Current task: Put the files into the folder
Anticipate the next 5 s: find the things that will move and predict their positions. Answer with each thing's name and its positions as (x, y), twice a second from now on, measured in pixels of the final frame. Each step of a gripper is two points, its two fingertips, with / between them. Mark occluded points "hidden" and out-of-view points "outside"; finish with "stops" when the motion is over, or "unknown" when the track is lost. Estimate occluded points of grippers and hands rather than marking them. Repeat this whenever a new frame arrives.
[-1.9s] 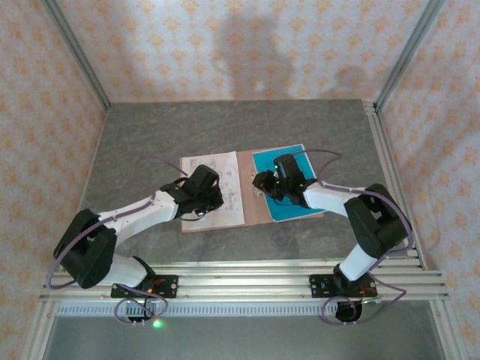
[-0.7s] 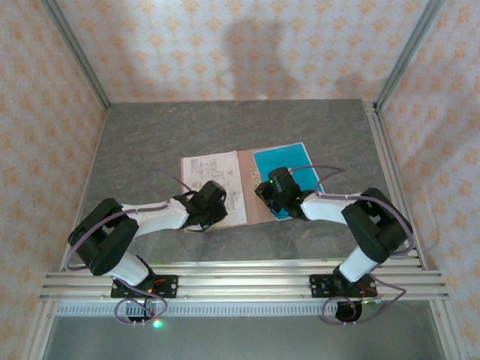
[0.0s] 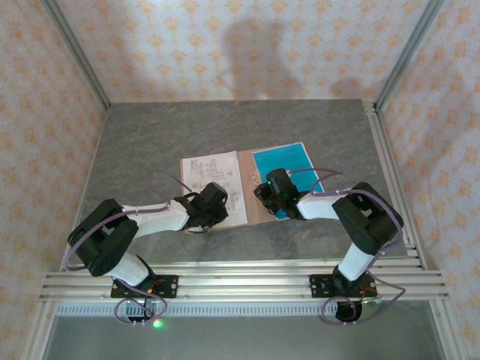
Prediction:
brown clip folder with printed lining: (248, 186) (246, 185) (247, 185) (246, 184) (245, 183) (245, 183) (245, 182) (244, 183) (242, 184) (240, 186) (239, 187)
robot's left gripper: (221, 215)/(222, 215) (221, 215)/(222, 215) (218, 216)/(218, 216) (216, 216)/(216, 216) (214, 215)/(214, 215) (213, 214)/(213, 214) (213, 213)/(213, 213) (212, 213)/(212, 213) (208, 214)/(208, 214) (206, 214)/(206, 214) (207, 208)/(216, 204)
robot's right gripper: (257, 191)/(260, 195) (258, 192)/(258, 192) (259, 193)/(259, 193) (259, 193)/(259, 193) (260, 191)/(260, 191) (258, 188)/(258, 188) (253, 171)/(261, 186) (245, 169)/(250, 183) (240, 146)/(243, 159) (241, 132)/(245, 147) (280, 158)/(288, 170)

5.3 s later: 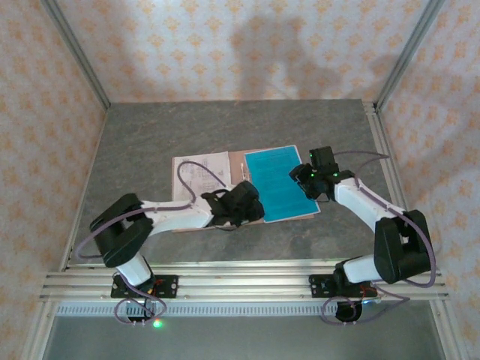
robot's left gripper: (249, 215)/(260, 211) (264, 223)/(270, 219) (245, 213)/(246, 212) (208, 220)/(208, 219) (202, 222)/(202, 222) stops
robot's right gripper: (293, 176)/(302, 186) (292, 177)/(300, 186) (275, 200)/(283, 201) (260, 218)/(268, 214) (263, 221)/(269, 218) (262, 219)/(266, 217) (263, 220)/(266, 218) (268, 219)/(268, 219) (265, 217)/(265, 217) (266, 220)/(266, 220) (262, 218)/(262, 218)

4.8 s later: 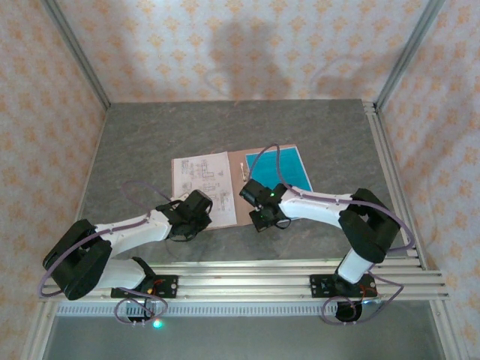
robot's right gripper: (264, 220)/(264, 220) (258, 215)/(258, 215) (259, 216)/(259, 216) (252, 213)/(264, 206) (273, 184)/(286, 187) (270, 184)/(281, 188) (267, 183)/(277, 187) (271, 187)/(282, 191) (269, 188)/(279, 191) (268, 186)/(282, 190) (257, 164)/(261, 165)

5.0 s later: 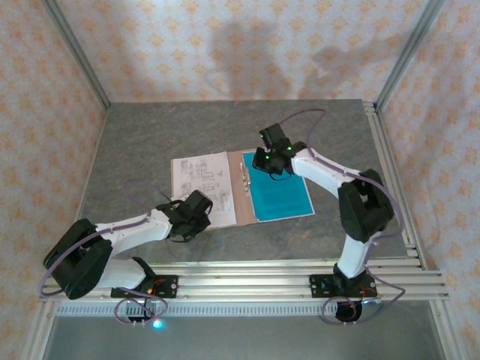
robot's right gripper: (256, 164)/(261, 165) (241, 156)/(241, 156) (241, 160)/(247, 161) (255, 160)/(263, 164) (253, 161)/(262, 165) (253, 159)/(261, 164) (252, 150)/(260, 155) (243, 150)/(244, 151) (244, 157)/(245, 157) (240, 158)/(242, 159) (241, 160)/(243, 161)

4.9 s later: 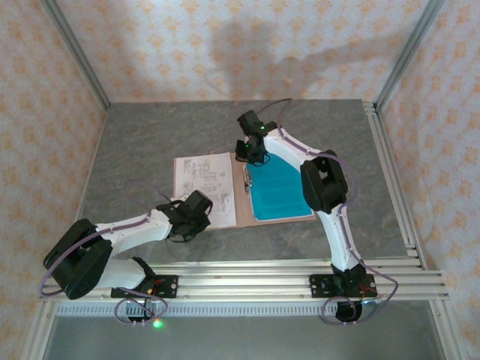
brown clip folder with printed lining: (240, 188) (240, 189) (242, 190) (242, 190) (243, 191) (243, 191) (243, 191) (248, 189) (259, 185) (265, 182) (265, 182)
blue paper stack: (277, 184) (277, 184) (279, 186) (280, 188) (281, 189) (281, 190) (281, 190) (285, 184) (293, 174) (296, 168) (296, 168)
robot's left gripper: (200, 224)/(200, 223) (200, 223)/(200, 223) (201, 223)/(201, 223) (201, 223)/(201, 223) (201, 223)/(201, 223) (199, 223)/(199, 223) (199, 223)/(199, 223) (205, 224)/(205, 224) (233, 225)/(233, 225) stops
robot's right gripper: (241, 161)/(242, 161) (240, 162)/(242, 163) (245, 165)/(247, 165) (244, 157)/(246, 158) (244, 164)/(246, 165) (242, 168)/(243, 168) (248, 183)/(250, 184) (264, 180)/(269, 185) (264, 178)/(267, 184) (271, 175)/(273, 181) (272, 174)/(273, 177)

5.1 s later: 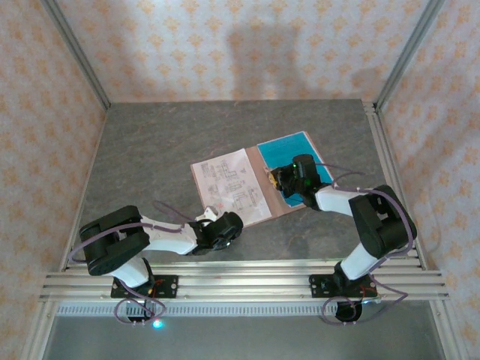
blue paper stack: (296, 168) (296, 168) (297, 169) (298, 170) (298, 170) (296, 168) (294, 167) (291, 165) (289, 161) (287, 159) (296, 163)
robot's right gripper: (272, 174)/(272, 176) (274, 178)/(274, 178) (276, 183)/(276, 183) (277, 185)/(277, 185) (278, 189)/(278, 189) (278, 189)/(278, 189) (276, 188)/(276, 188) (275, 187)/(275, 187) (274, 185)/(274, 185) (272, 184)/(272, 184) (273, 184)/(279, 190)

